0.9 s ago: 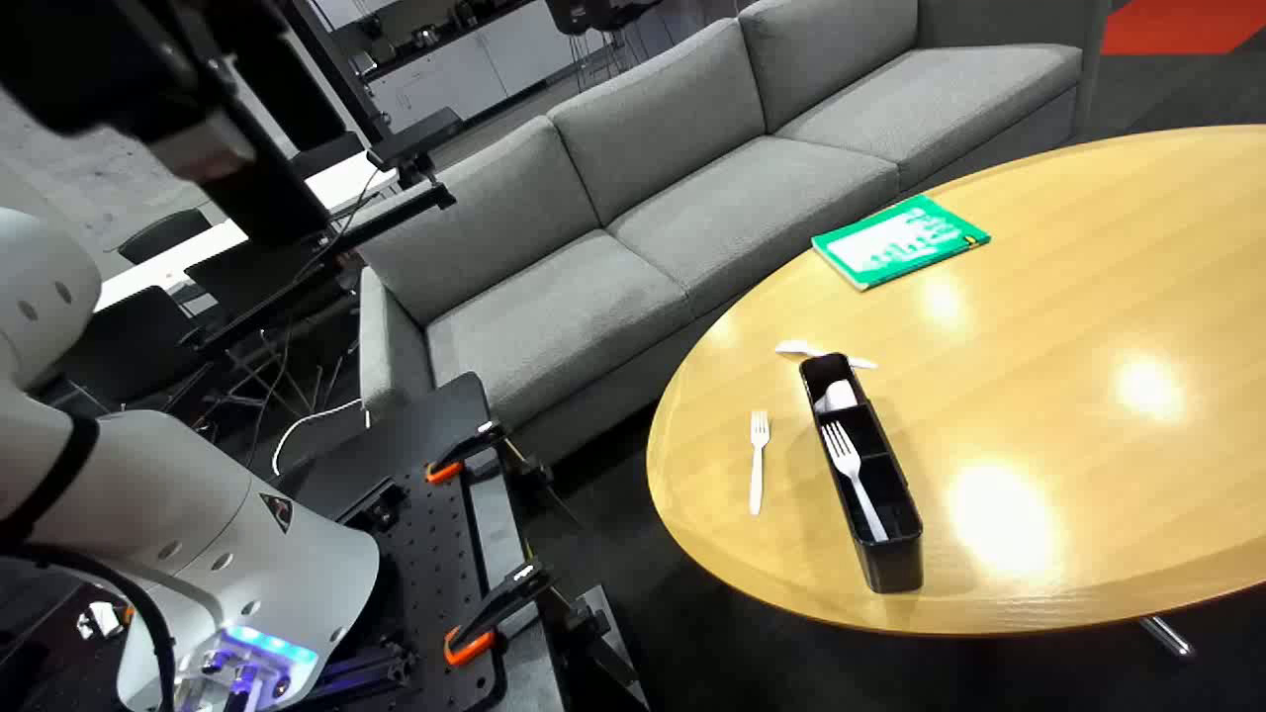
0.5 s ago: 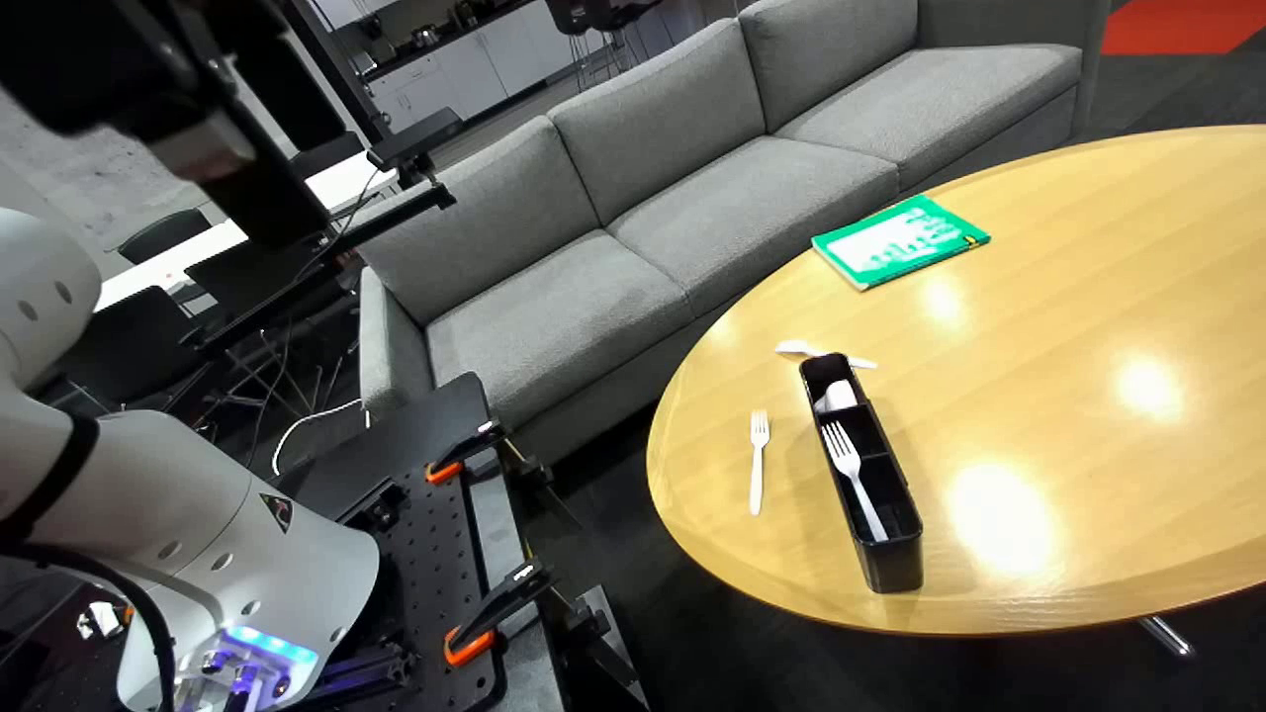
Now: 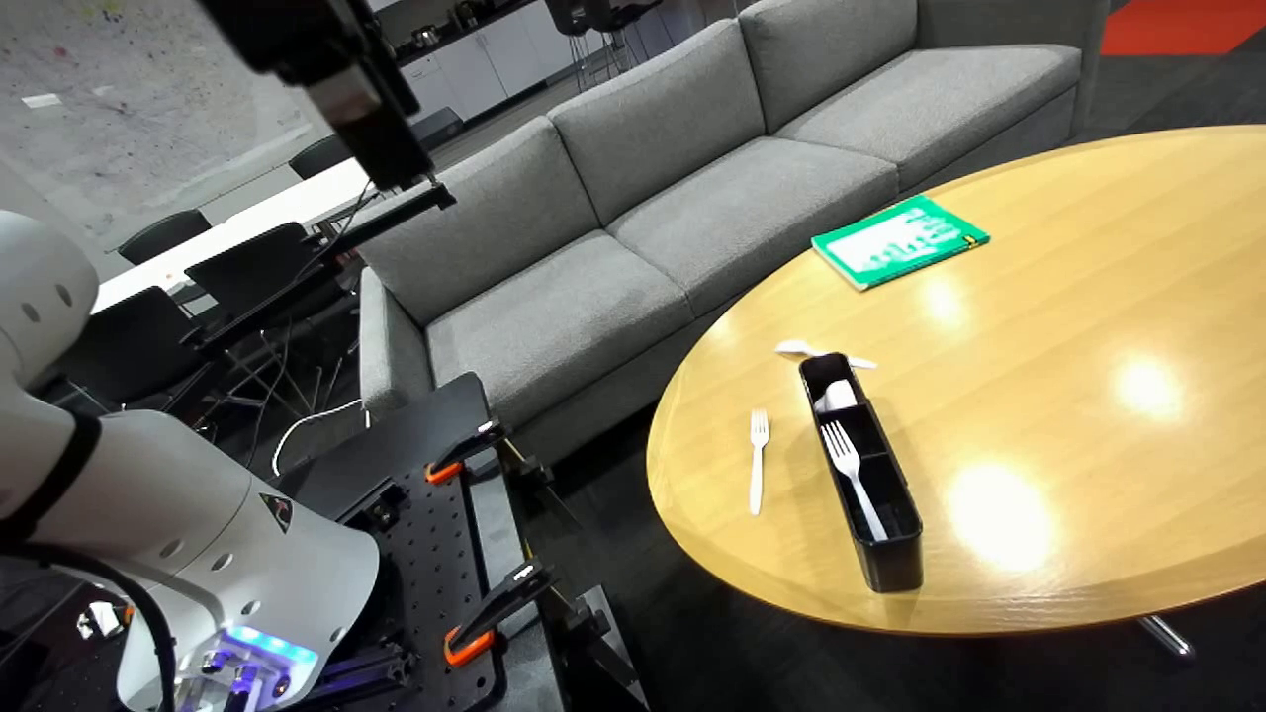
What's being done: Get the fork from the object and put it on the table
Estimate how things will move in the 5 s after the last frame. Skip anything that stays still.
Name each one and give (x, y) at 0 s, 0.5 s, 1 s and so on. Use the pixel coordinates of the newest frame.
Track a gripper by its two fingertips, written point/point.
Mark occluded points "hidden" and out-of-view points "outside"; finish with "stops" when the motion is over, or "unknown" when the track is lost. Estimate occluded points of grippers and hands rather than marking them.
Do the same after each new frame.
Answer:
gripper: (414, 170)/(404, 117) (615, 192)/(589, 166) (677, 262)/(667, 232) (678, 263)/(669, 233) (702, 293)/(708, 265) (751, 353)/(764, 327) (799, 393)/(801, 369) (839, 406)/(828, 383) (859, 432)/(846, 408) (858, 456)/(846, 431) (855, 468)/(848, 452)

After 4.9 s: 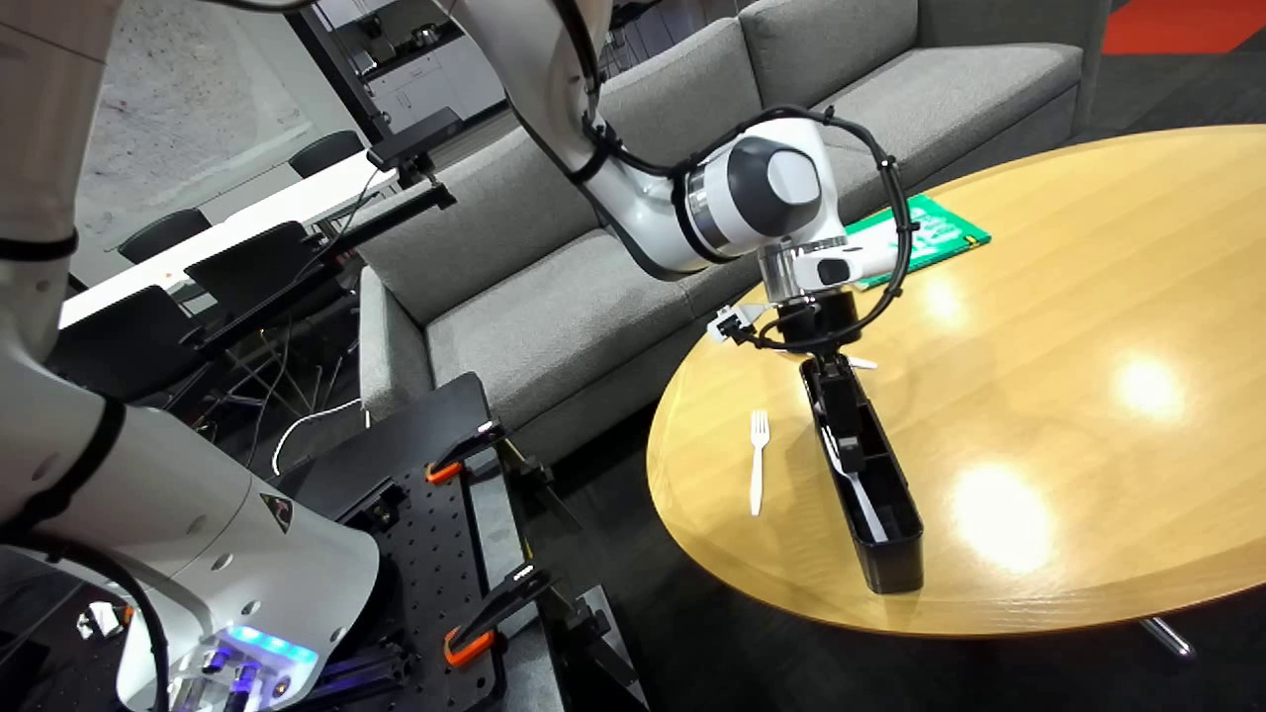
white plastic fork: (853, 479) (852, 481) (839, 463) (793, 369) (748, 275) (724, 263) (703, 263) (690, 268) (710, 294) (729, 320) (739, 334)
gripper: (856, 467)/(847, 449) (852, 461)/(851, 458) (842, 431)/(841, 430) (832, 327)/(832, 327) (744, 235)/(743, 235) (694, 221)/(693, 220) (684, 233)/(682, 232) (693, 265)/(692, 263) (719, 308)/(718, 306) (743, 318)/(742, 316) (739, 349)/(735, 329)

